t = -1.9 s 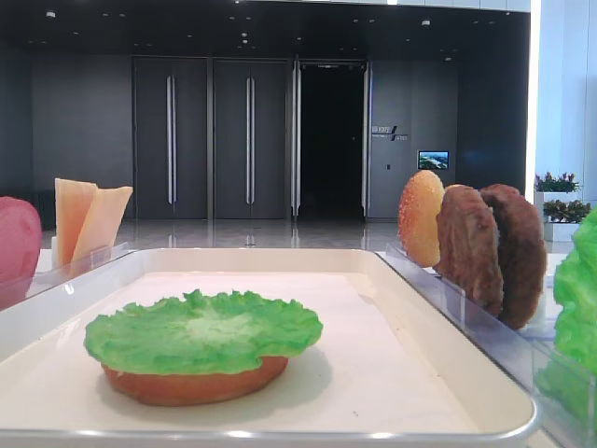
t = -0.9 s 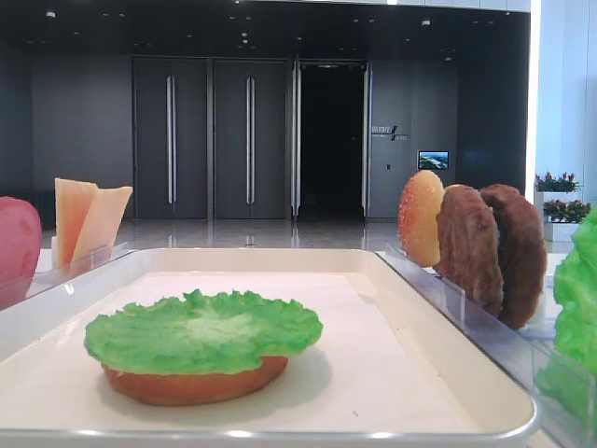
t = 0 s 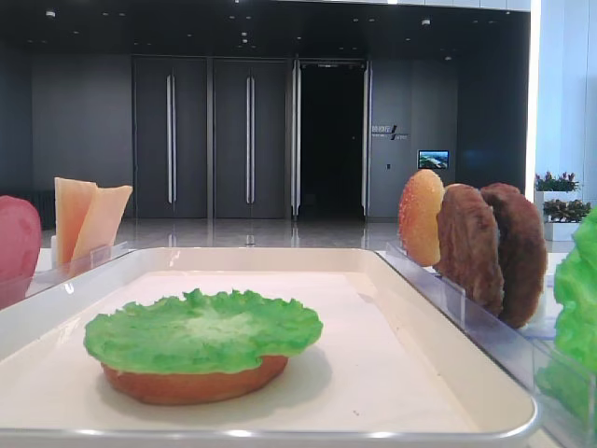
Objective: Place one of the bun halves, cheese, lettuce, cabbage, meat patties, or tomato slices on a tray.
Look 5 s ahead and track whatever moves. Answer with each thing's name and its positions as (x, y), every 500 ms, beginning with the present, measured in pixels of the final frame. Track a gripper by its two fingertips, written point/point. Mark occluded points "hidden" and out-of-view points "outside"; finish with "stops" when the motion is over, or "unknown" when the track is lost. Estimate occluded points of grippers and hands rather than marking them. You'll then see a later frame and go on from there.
red tomato slice: (7, 255) (7, 255) (7, 255) (7, 255) (7, 255) (7, 255) (7, 255) (7, 254) (8, 250) (25, 119) (13, 101)
robot's left gripper: outside outside outside/(33, 128) outside/(40, 171) outside/(45, 221) outside/(54, 225) outside/(47, 263) outside/(25, 262) outside/(3, 255) (15, 116)/(22, 116) outside

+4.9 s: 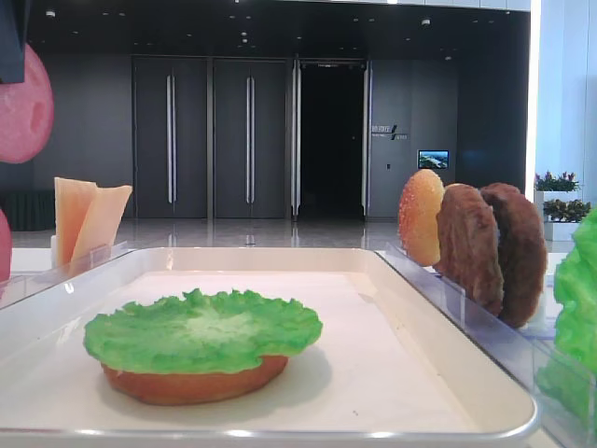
red tomato slice: (13, 101) hidden hidden (185, 0) (247, 0) (188, 92) (169, 164) (237, 214) (223, 246) (212, 260) (202, 274)
robot's left gripper: outside/(1, 92) outside outside outside outside (144, 88)/(148, 78) (152, 167)/(156, 157) (237, 216)/(241, 206) (222, 247)/(227, 239) (213, 262)/(218, 255) (203, 278)/(227, 239)

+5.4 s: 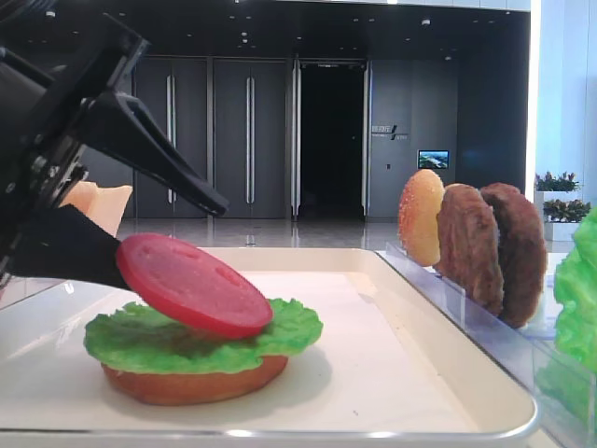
red tomato slice: (194, 285) (188, 290) (183, 294) (181, 296) (176, 317) stops
robot's left gripper: (193, 295)/(237, 223) (145, 294)/(199, 227) (129, 302)/(184, 243) (121, 282)/(175, 233) (97, 212)/(148, 179) outside/(12, 50) outside outside outside outside outside

